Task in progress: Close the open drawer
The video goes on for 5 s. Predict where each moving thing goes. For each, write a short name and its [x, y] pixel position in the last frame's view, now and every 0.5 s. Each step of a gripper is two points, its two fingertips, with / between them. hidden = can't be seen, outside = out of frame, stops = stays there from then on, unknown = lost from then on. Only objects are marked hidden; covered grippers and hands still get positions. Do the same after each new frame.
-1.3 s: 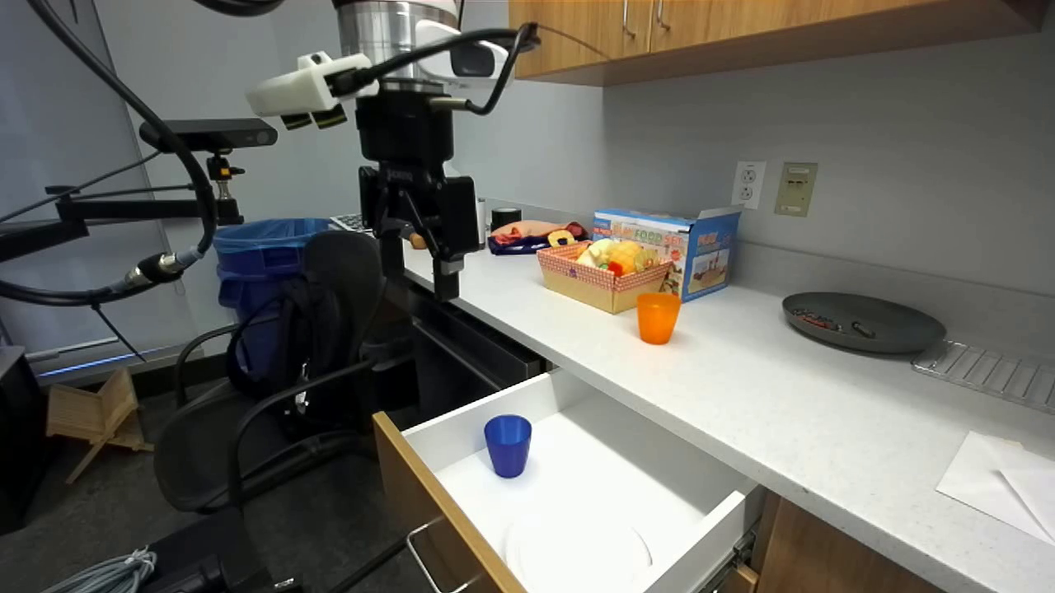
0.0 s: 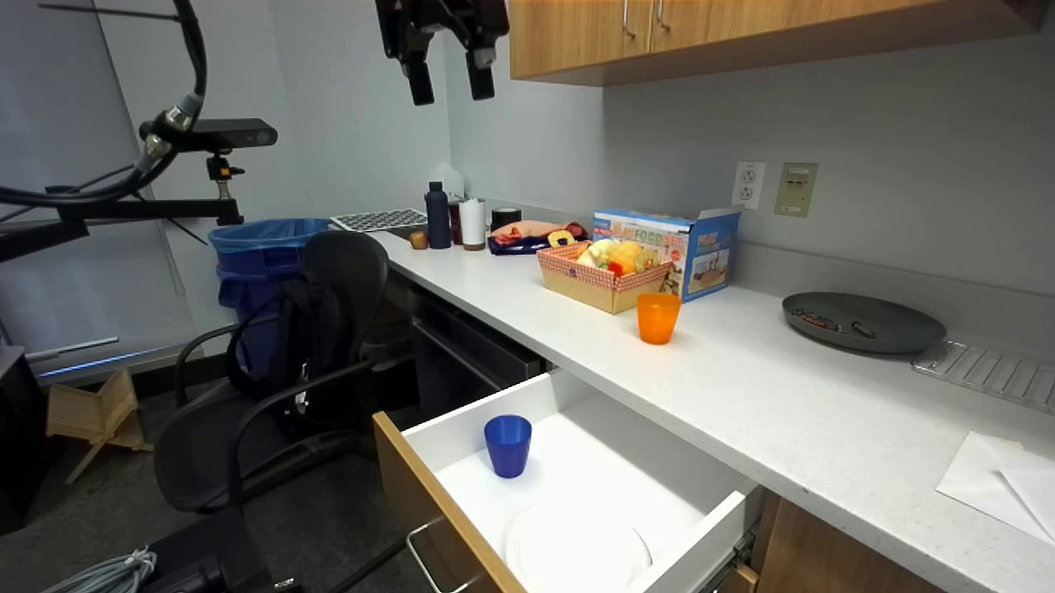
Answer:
wooden drawer with white interior: [557, 501] [557, 501] [557, 501] [557, 501] [557, 501] [557, 501] [557, 501] [557, 501] [558, 500] [565, 497] [587, 489]
blue plastic cup: [508, 445] [508, 445] [508, 445] [508, 445] [508, 445] [508, 445] [508, 445] [508, 445] [508, 444] [515, 441] [541, 428]
white plate: [577, 550] [577, 550] [577, 550] [577, 550] [577, 550] [577, 550] [577, 550] [577, 550] [578, 550] [586, 545] [617, 525]
gripper: [487, 96]/[432, 103] [491, 103]/[437, 110] [480, 222]/[429, 215] [408, 406]/[372, 374] [373, 482]/[347, 438] [373, 498]/[349, 453] [374, 497]/[350, 452] [386, 495]/[356, 457] [397, 505]/[370, 465] [418, 500]/[396, 460] [449, 479]/[426, 442]

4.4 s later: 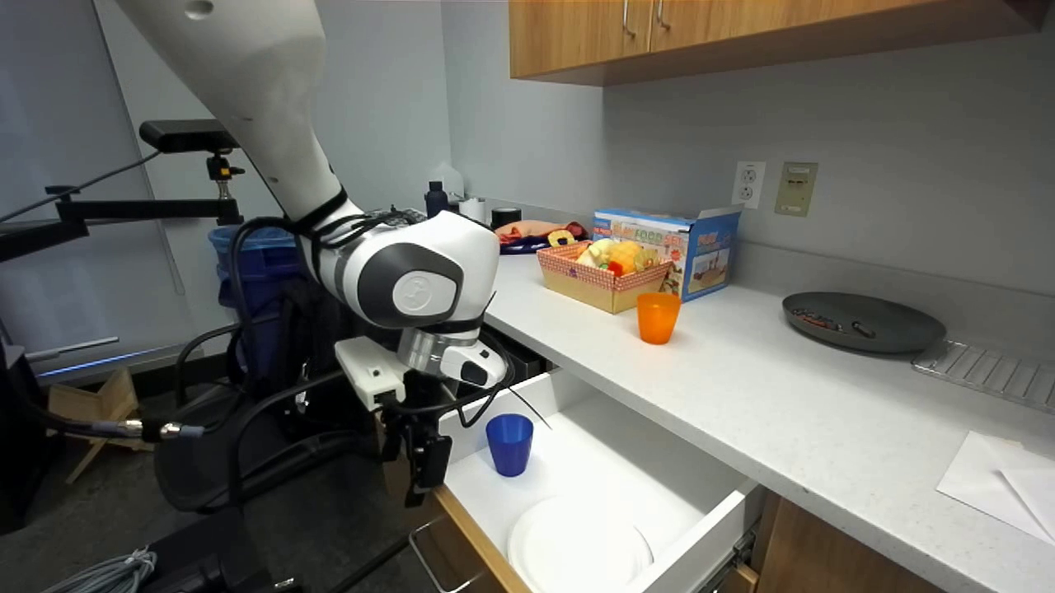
wooden drawer with white interior: [560, 499] [582, 491] [605, 482] [625, 474] [636, 469] [642, 465] stops
blue plastic cup: [509, 443] [535, 431] [562, 417] [589, 403] hidden hidden hidden hidden hidden hidden hidden
white plate: [580, 549] [610, 529] [641, 509] [672, 489] hidden hidden hidden hidden hidden hidden hidden
gripper: [414, 502]/[391, 462] [445, 483]/[422, 446] [475, 463]/[452, 429] [514, 442]/[493, 410] [542, 422]/[523, 395] [558, 409]/[540, 383] [556, 396]/[537, 367] [533, 403]/[510, 371] [510, 391]/[486, 357] [504, 388]/[478, 352] [504, 388]/[478, 352]

